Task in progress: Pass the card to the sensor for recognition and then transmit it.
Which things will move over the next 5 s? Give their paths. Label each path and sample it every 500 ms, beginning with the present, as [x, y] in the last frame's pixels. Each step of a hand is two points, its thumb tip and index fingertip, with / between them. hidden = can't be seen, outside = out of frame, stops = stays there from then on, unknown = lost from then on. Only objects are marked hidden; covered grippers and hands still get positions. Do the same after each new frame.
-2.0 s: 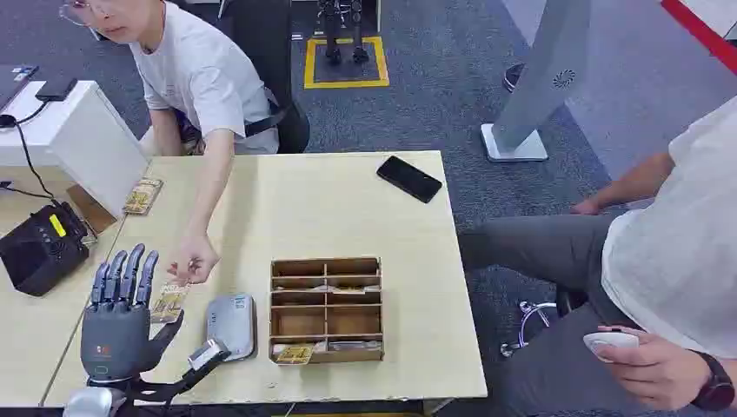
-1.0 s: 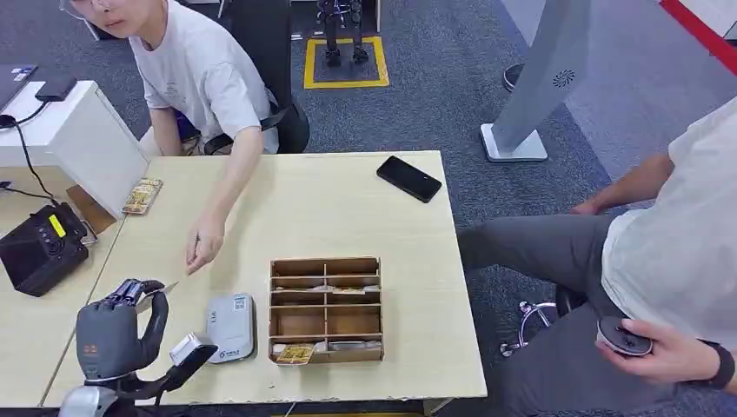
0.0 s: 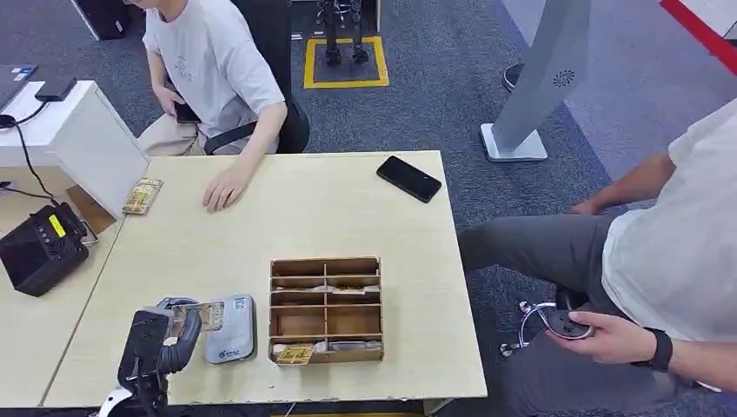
yellow printed card: [198, 317] [212, 321] [225, 325] [227, 325] [236, 320] [238, 318] [185, 241] [172, 189] [172, 152] [169, 163] [166, 173]
grey card reader: [230, 328] [231, 328] [232, 328] [239, 331] [247, 332] stops
white handheld controller: [569, 325] [560, 322] [551, 319] [560, 312] [624, 281] [583, 264] [538, 219] [497, 197] [492, 195] hidden hidden
dark smartphone: [187, 112] [155, 97] [124, 81] [118, 80] [121, 84] [119, 85] [122, 88] [127, 103] [140, 131] [125, 110] [110, 88]
left robot hand: [193, 311]/[193, 301] [208, 316]/[205, 304] [223, 320]/[218, 308] [223, 320]/[217, 309] [232, 314]/[226, 303] [234, 310]/[228, 299] [177, 235]/[175, 225] [177, 184]/[177, 174] [175, 157]/[173, 144] [165, 170]/[160, 129] [156, 183]/[147, 114]
far person's right hand (as seen in image): [208, 192]/[204, 205] [209, 193]/[205, 206] [209, 193]/[206, 206] [212, 194]/[209, 207] [214, 195]/[210, 207] [214, 195]/[211, 207] [213, 195]/[211, 207] [217, 190]/[215, 204] [180, 143]/[184, 155] [181, 153]/[183, 164] [182, 164]/[182, 173]
far person's left hand (as seen in image): [183, 103]/[175, 115] [155, 89]/[144, 100] [128, 75]/[112, 85] [124, 73]/[104, 85] [124, 76]/[106, 89] [122, 78]/[106, 91] [128, 81]/[107, 92] [122, 93]/[115, 105] [128, 121]/[132, 132] [117, 101]/[119, 113] [107, 81]/[105, 93]
operator's right hand with watch (as seen in image): [570, 316]/[547, 332] [561, 312]/[540, 329] [552, 308]/[532, 327] [561, 301]/[537, 317] [632, 268]/[593, 280] [577, 245]/[552, 264] [544, 211]/[510, 211] [504, 191]/[472, 191] [501, 188]/[465, 190] [593, 185]/[559, 187] [684, 183]/[652, 184]
operator's left hand (as seen in image): [580, 213]/[568, 212] [582, 213]/[570, 212] [585, 213]/[573, 212] [585, 213]/[573, 213] [585, 214]/[573, 213] [585, 213]/[573, 212] [592, 213]/[580, 211] [593, 214]/[582, 212] [598, 213]/[586, 212] [592, 213]/[580, 211] [586, 213]/[574, 211]

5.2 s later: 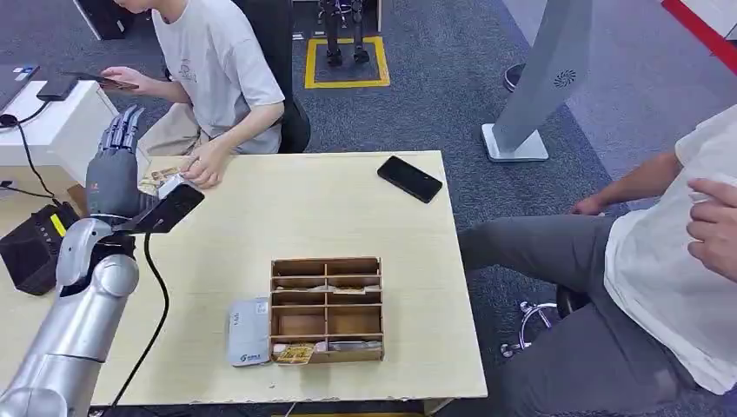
dark smartphone: [104, 79] [118, 96] [132, 113] [126, 99] [126, 89] [123, 76] [117, 82] [115, 82] [110, 77] [105, 73] [109, 79]
left robot hand: [152, 188]/[142, 108] [203, 264]/[209, 191] [254, 340]/[276, 274] [246, 380]/[277, 315] [256, 389]/[290, 330] [269, 384]/[302, 331] [283, 378]/[314, 325] [284, 379]/[314, 323] [288, 373]/[310, 328] [291, 366]/[306, 333] [290, 358]/[300, 336]
far person's right hand (as seen in image): [183, 168]/[182, 176] [169, 172]/[169, 181] [155, 176]/[155, 187] [143, 104]/[132, 118] [118, 86]/[107, 98] [93, 68]/[84, 74] [89, 78]/[86, 84] [93, 83]/[90, 89] [90, 76]/[85, 82] [87, 69]/[81, 76] [92, 72]/[87, 79]
far person's left hand (as seen in image): [103, 73]/[99, 85] [107, 88]/[108, 100] [112, 103]/[117, 114] [107, 77]/[113, 98] [124, 72]/[113, 88] [118, 70]/[107, 78] [106, 66]/[106, 82] [106, 66]/[106, 82] [116, 62]/[109, 77] [126, 59]/[113, 73] [122, 68]/[111, 79]
operator's right hand with watch (as seen in image): [721, 182]/[690, 183] [727, 201]/[698, 200] [732, 220]/[707, 218] [716, 229]/[689, 226] [677, 239]/[649, 237] [638, 247]/[610, 245] [631, 250]/[605, 247] [630, 248]/[603, 244] [633, 250]/[606, 247] [637, 252]/[609, 250] outside

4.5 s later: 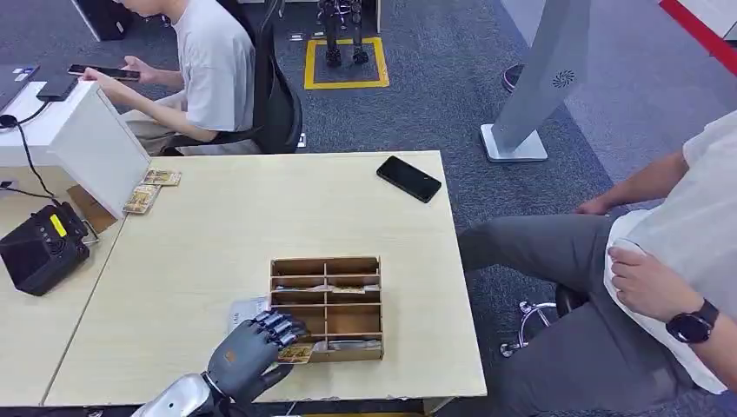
yellow printed card: [295, 354] [292, 350] [271, 326] [198, 245] hidden hidden [42, 27] [68, 64] [99, 117] [151, 179] [153, 174]
white handheld controller: hidden hidden hidden hidden hidden [574, 131] [553, 153] [569, 190] hidden hidden hidden
dark smartphone: [105, 73] [109, 79] [117, 92] [132, 118] [146, 125] [153, 130] [153, 133] [153, 133] [149, 134] [143, 137] [151, 131]
left robot hand: [291, 366]/[306, 333] [290, 358]/[300, 336] [269, 330]/[276, 318] [193, 247]/[201, 238] outside outside [41, 32]/[42, 12] [61, 62]/[62, 24] [46, 119]/[42, 79] [25, 200]/[1, 185] outside
far person's right hand (as seen in image): [87, 69]/[81, 76] [92, 72]/[87, 79] [99, 79]/[95, 84] [113, 92]/[110, 99] [157, 108]/[158, 116] [162, 94]/[165, 117] [121, 57]/[112, 89] [108, 69]/[95, 81] [121, 116]/[118, 128] [160, 173]/[157, 183] [166, 168]/[162, 176]
far person's left hand (as seen in image): [126, 59]/[113, 73] [122, 68]/[111, 79] [121, 81]/[112, 91] [125, 102]/[123, 118] [136, 109]/[134, 125] [143, 114]/[140, 130] [141, 118]/[141, 134] [139, 119]/[142, 135] [137, 121]/[137, 136] [129, 121]/[129, 137] [132, 115]/[136, 132]
operator's right hand with watch (as seen in image): [637, 252]/[609, 250] outside outside outside outside [585, 120]/[543, 138] [564, 144]/[523, 158] [584, 181]/[539, 191] outside outside outside
operator's left hand (as seen in image): [590, 212]/[578, 210] [588, 211]/[577, 209] [587, 211]/[576, 208] [586, 211]/[575, 209] [593, 211]/[582, 208] [599, 210]/[587, 206] outside outside [605, 203]/[593, 201] [584, 206]/[572, 204] [586, 210]/[573, 207]

